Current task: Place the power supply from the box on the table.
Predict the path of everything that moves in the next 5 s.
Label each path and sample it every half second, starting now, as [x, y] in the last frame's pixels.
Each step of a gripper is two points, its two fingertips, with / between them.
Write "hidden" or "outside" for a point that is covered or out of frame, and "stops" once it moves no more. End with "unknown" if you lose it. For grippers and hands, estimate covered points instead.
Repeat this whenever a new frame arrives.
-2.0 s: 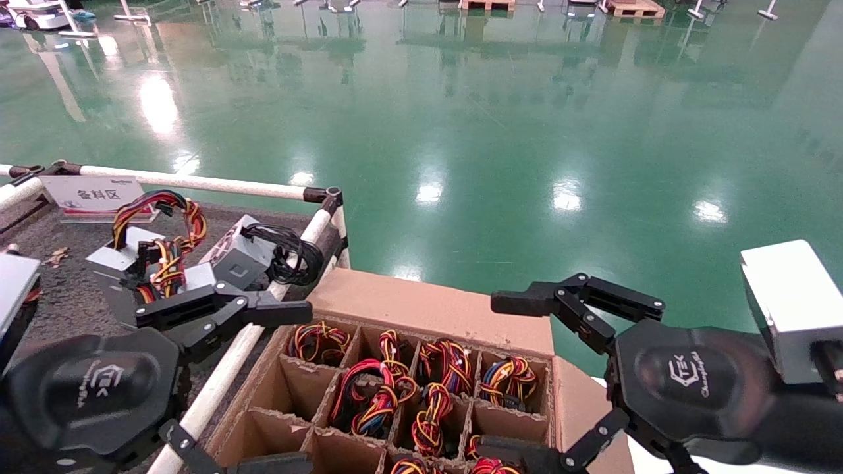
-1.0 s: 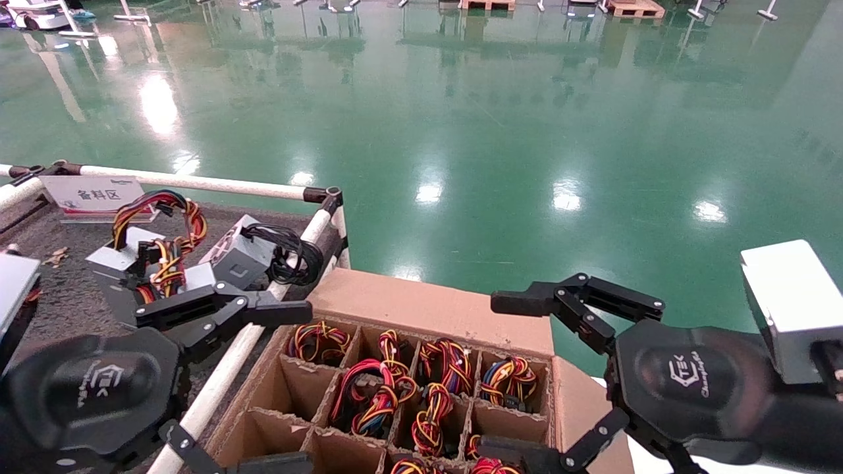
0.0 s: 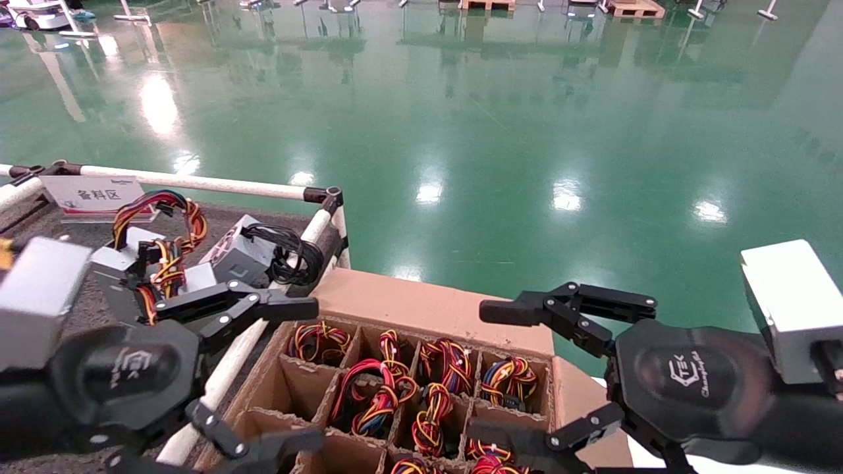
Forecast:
left gripper: [317, 308]/[323, 438] [345, 313]/[363, 413] [350, 342]/[386, 424] [351, 359]/[389, 426] [359, 382]/[396, 436] [360, 404]/[397, 453] [366, 413]/[405, 460] [370, 414]/[411, 459] [371, 412]/[412, 457] [373, 411]/[413, 455] [378, 411]/[419, 454]
right gripper: [479, 311]/[470, 433] [466, 334]/[459, 392] [462, 354]/[461, 370] stops

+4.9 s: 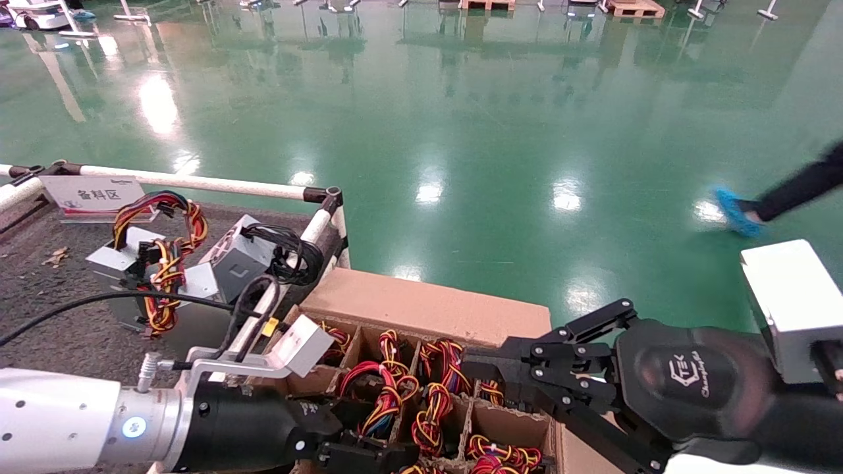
grey power supply with fan grille: [371, 424] [373, 424] [377, 424] [378, 424] [375, 419] [371, 395] [383, 334] [394, 273] [366, 191] [334, 131] [274, 112]
left gripper: [377, 411]/[418, 454] [381, 411]/[423, 454] [391, 413]/[419, 445] [399, 417]/[407, 432] [390, 408]/[395, 421] [380, 356]/[384, 367] [392, 250]/[395, 261] [403, 143]/[406, 155] [378, 24]/[382, 31] [327, 0]/[331, 1] [262, 0]/[265, 0]

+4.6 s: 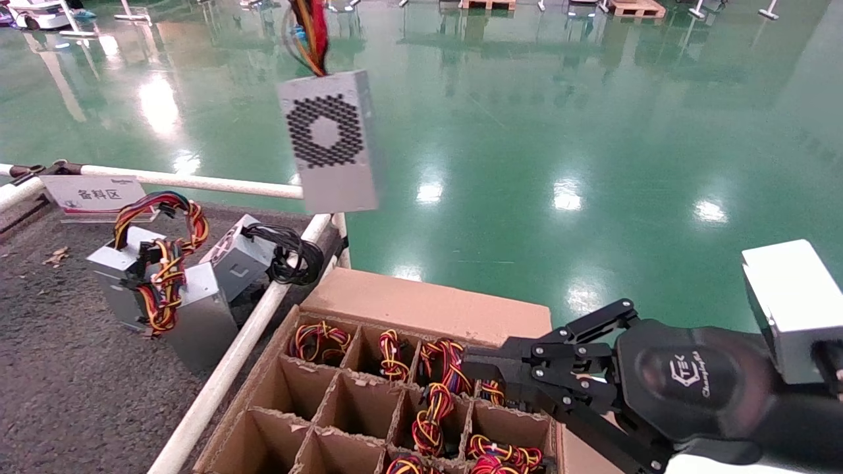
grey power supply with fan grille: [328, 120] [260, 110] [193, 101] [150, 92] [70, 108] [25, 136] [4, 182] [26, 215] [48, 248] [68, 256] [75, 266]
left gripper: [316, 0]/[320, 0] [248, 0]/[252, 0] [180, 0]/[184, 0] [112, 0]/[116, 0] [44, 0]/[47, 0] [0, 5]/[0, 8] [0, 33]/[0, 46] [11, 85]/[13, 98] [22, 137]/[25, 150] [46, 156]/[49, 168] [58, 175]/[61, 186]

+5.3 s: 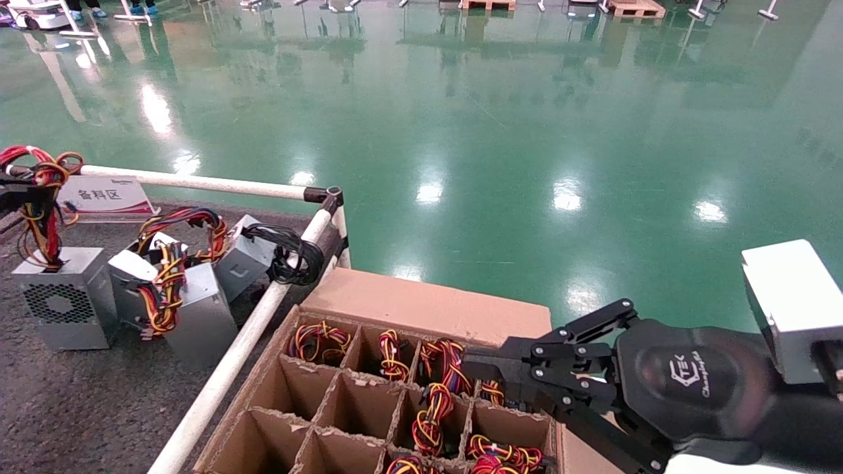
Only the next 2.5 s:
left gripper: [51, 188]/[54, 199] [51, 205]/[54, 216] [28, 209]/[47, 226] [5, 189]/[42, 221] [27, 123]/[75, 170] [69, 95]/[106, 152]

